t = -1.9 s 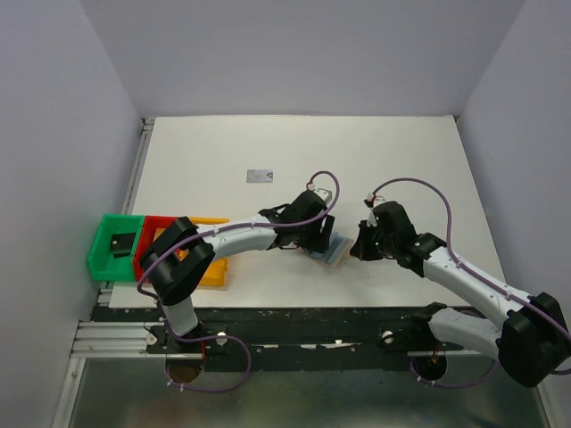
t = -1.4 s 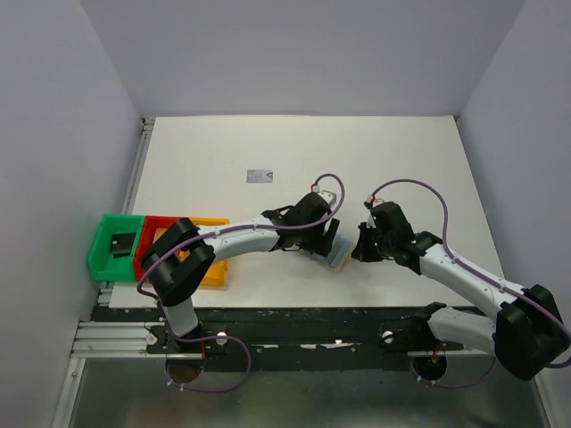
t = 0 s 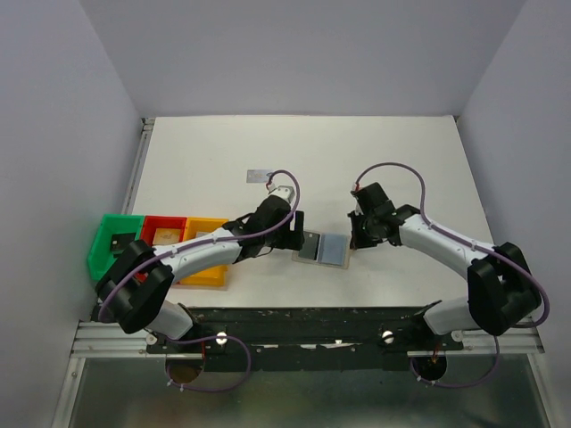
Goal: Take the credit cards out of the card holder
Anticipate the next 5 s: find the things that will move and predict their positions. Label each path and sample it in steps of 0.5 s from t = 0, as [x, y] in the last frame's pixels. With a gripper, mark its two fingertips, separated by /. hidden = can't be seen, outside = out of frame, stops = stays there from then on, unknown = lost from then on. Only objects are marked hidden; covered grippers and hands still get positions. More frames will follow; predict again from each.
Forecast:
robot's left gripper: [280, 236]/[303, 239] [282, 233]/[305, 236] [302, 233]/[302, 233] [304, 241]/[304, 241] [301, 244]/[301, 244] stops
robot's right gripper: [353, 245]/[353, 245] [350, 238]/[366, 236] [322, 232]/[322, 232] [311, 241]/[313, 241] [317, 245]/[319, 246] [318, 246]/[322, 247] stops

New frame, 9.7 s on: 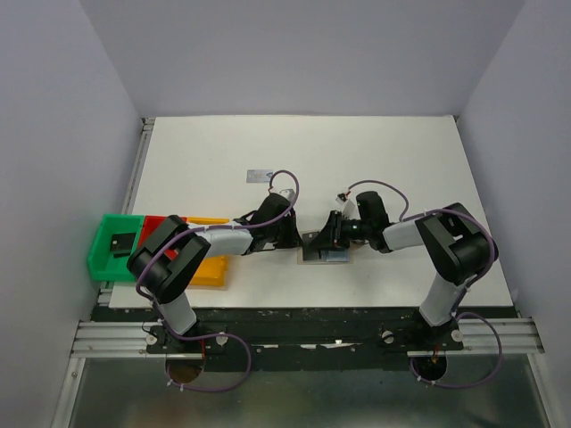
first black credit card: [311, 246] [313, 245] [316, 245] [318, 244] [321, 241] [331, 237] [340, 233] [344, 240] [338, 262] [337, 266] [336, 267]
robot's left gripper: [303, 244]/[303, 244] [302, 243]/[303, 243] [303, 243]/[303, 243] [303, 243]/[303, 243] [303, 243]/[303, 243] [302, 244]/[302, 244] [296, 243]/[308, 243] [289, 205]/[309, 212] [319, 234]/[319, 251] [326, 254]/[324, 263] [325, 260]/[325, 260]
robot's right gripper: [309, 246]/[312, 247] [311, 246]/[314, 247] [314, 246]/[317, 247] [317, 244]/[319, 245] [321, 242]/[322, 242] [329, 243]/[329, 243] [344, 241]/[344, 241] [343, 238]/[343, 238] [338, 267]/[338, 267] stops

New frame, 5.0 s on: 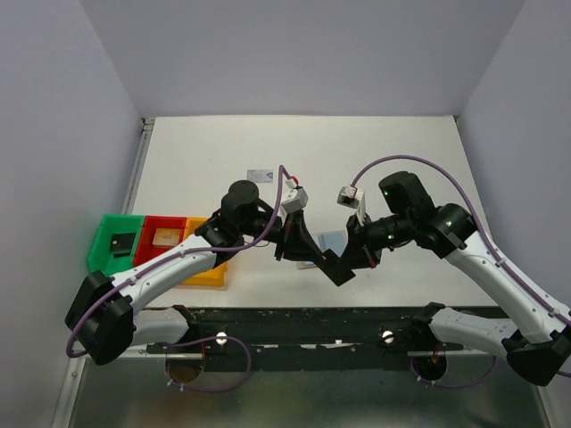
first black credit card: [336, 267] [325, 230] [305, 183] [302, 174] [302, 177] stops
robot's left gripper: [325, 260]/[325, 260] [313, 226]/[313, 226] [293, 168]/[293, 168] [294, 171]/[294, 171] [294, 170]/[294, 170] [289, 174]/[294, 172] [272, 172]/[284, 168] [266, 176]/[292, 172] [269, 221]/[293, 219] [264, 224]/[285, 220] [301, 233]/[313, 234]
robot's right gripper: [337, 267]/[337, 267] [347, 250]/[357, 239] [356, 238]/[370, 231] [350, 240]/[364, 234] [349, 241]/[363, 235] [349, 241]/[362, 236] [352, 236]/[370, 232] [349, 237]/[372, 235] [352, 237]/[364, 237] [350, 240]/[355, 241] [350, 242]/[350, 242]

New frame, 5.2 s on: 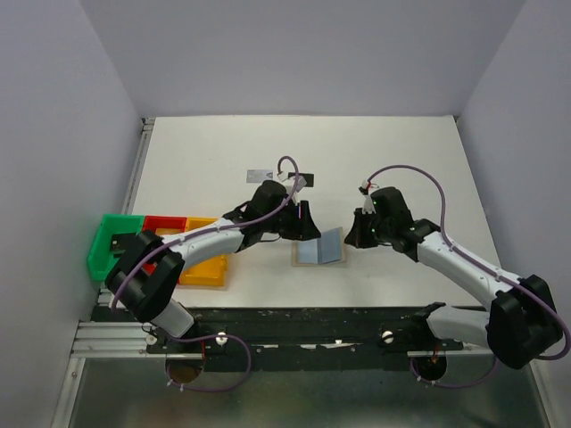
robot's left gripper: [311, 233]/[321, 234] [322, 240]/[333, 243] [322, 245]/[334, 248] [322, 246]/[335, 250] [321, 246]/[334, 250] [308, 240]/[323, 245] [295, 236]/[310, 239] [290, 235]/[306, 238] [291, 229]/[307, 232] [294, 230]/[309, 233] [309, 235]/[309, 235]
robot's right gripper: [347, 240]/[347, 240] [343, 242]/[343, 242] [343, 241]/[343, 241] [342, 242]/[342, 242] [342, 242]/[342, 242] [343, 241]/[343, 241] [344, 243]/[344, 243] [350, 245]/[350, 245] [354, 245]/[354, 245] [353, 236]/[368, 234] [324, 243]/[330, 243]

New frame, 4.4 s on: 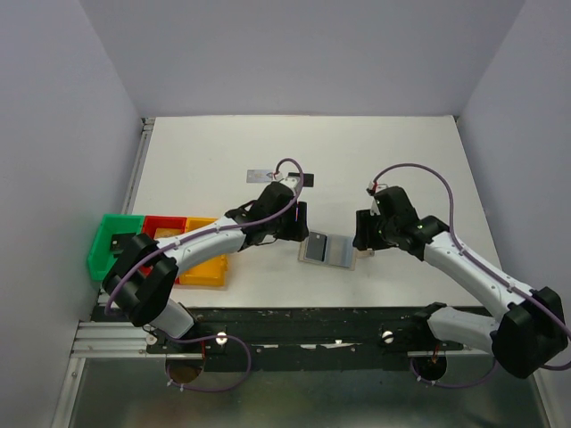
robot's left gripper: [292, 230]/[308, 233] [310, 231]/[310, 231] [311, 237]/[311, 237] [309, 241]/[309, 241] stops
robot's right gripper: [355, 243]/[370, 241] [328, 239]/[335, 238] [318, 246]/[322, 247] stops

